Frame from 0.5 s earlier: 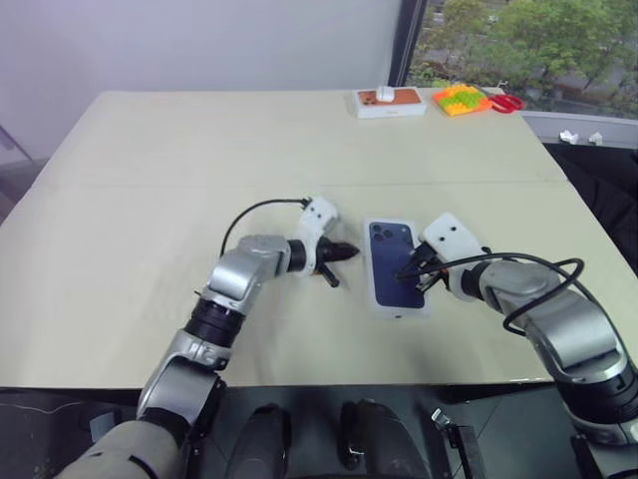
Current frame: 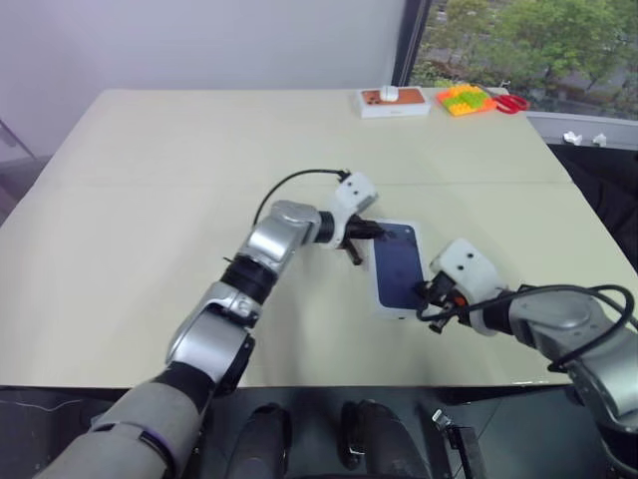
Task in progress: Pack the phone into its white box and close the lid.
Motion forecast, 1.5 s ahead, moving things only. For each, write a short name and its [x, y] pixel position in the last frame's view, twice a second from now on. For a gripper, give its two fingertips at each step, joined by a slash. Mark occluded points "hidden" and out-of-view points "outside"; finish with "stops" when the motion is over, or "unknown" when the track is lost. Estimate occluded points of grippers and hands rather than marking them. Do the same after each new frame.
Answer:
left gripper: [384, 231]/[383, 234] [344, 229]/[343, 232] [281, 225]/[281, 228] [248, 224]/[248, 227]
right gripper: [413, 289]/[416, 285] [427, 272]/[428, 268] [444, 243]/[445, 238] [448, 230]/[450, 226]

